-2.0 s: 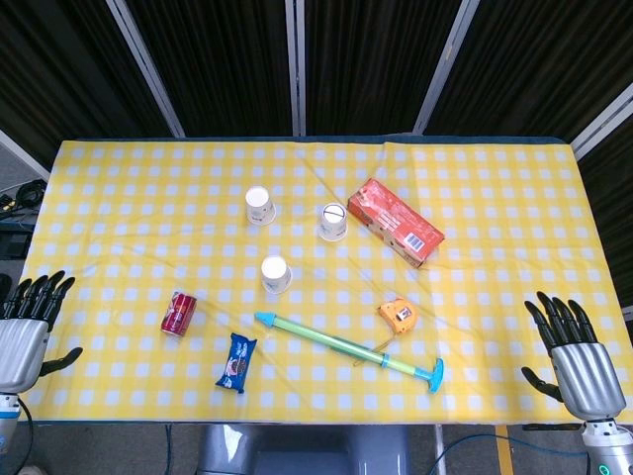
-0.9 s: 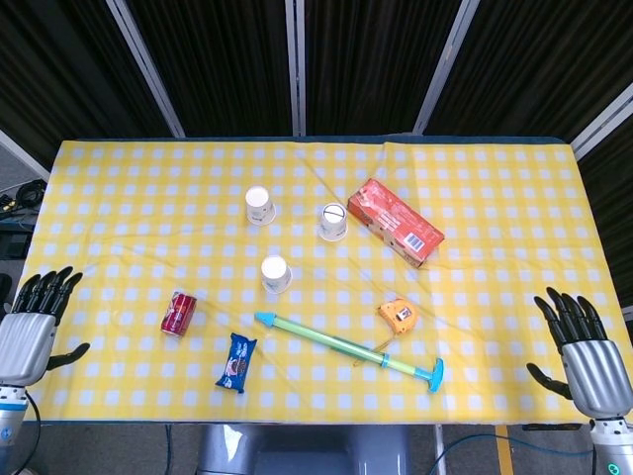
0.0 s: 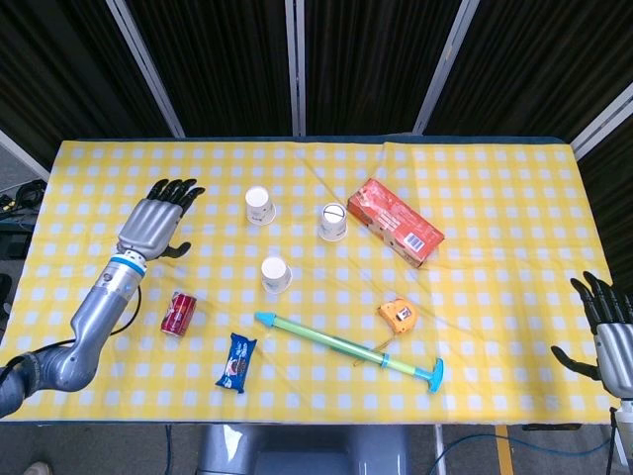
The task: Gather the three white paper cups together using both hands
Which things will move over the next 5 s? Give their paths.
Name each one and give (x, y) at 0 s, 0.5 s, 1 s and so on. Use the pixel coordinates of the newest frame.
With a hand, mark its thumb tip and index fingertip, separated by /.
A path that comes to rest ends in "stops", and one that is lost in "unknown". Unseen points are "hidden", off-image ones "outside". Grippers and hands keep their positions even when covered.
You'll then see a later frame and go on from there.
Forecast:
white paper cup: (260, 205) (260, 205) (260, 205) (260, 205) (257, 208) (246, 223) (236, 254) (241, 274) stops
left robot hand: (190, 243)/(205, 189) (241, 224)/(257, 179) (259, 224)/(275, 181) (260, 223)/(272, 187) (255, 221)/(265, 190) (242, 231)/(254, 206) (228, 260)/(243, 237) (233, 280)/(249, 258) (236, 282)/(253, 261) (238, 286)/(260, 251) (207, 296)/(224, 244)
right robot hand: (552, 347)/(571, 279) (566, 340)/(591, 272) (574, 338)/(605, 270) (578, 337)/(614, 273) (576, 338)/(609, 272) (569, 342)/(599, 273) (564, 344)/(592, 276) (564, 346)/(592, 278) (562, 347)/(590, 279) (561, 349)/(589, 281) (547, 344)/(570, 275)

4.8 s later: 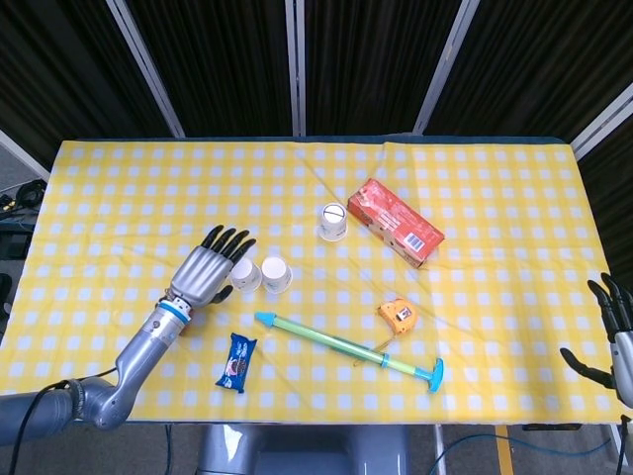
white paper cup with black line: (333, 222) (333, 222) (333, 222) (333, 222) (333, 222) (333, 222) (333, 221) (332, 221) (324, 219) (303, 234) (273, 258)
left robot hand: (231, 287)/(255, 240) (170, 308)/(176, 248) (127, 320)/(119, 251) (121, 315)/(111, 244) (122, 314)/(114, 243) stops
right robot hand: (561, 349)/(587, 281) (527, 335)/(543, 267) (471, 308)/(474, 243) (388, 263)/(378, 209) (359, 241)/(348, 196) (347, 233)/(337, 197) (334, 228)/(325, 199) (334, 225)/(324, 201) (327, 224)/(316, 200) (310, 241)/(293, 215) (281, 268)/(261, 240)

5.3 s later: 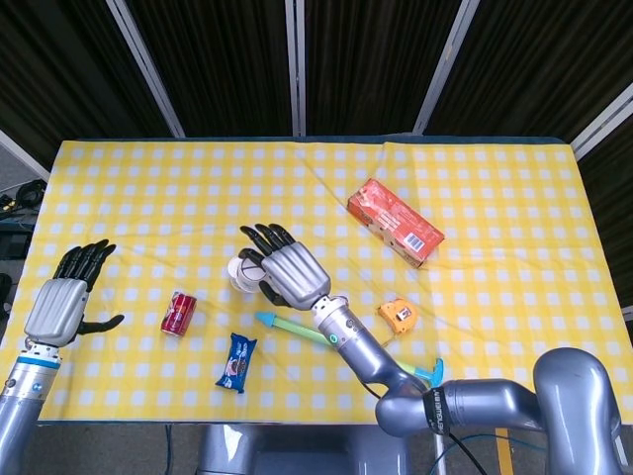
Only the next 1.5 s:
right robot hand: (260, 283)/(239, 256) (260, 275)/(240, 249) (262, 275)/(242, 239) (265, 278)/(242, 227)

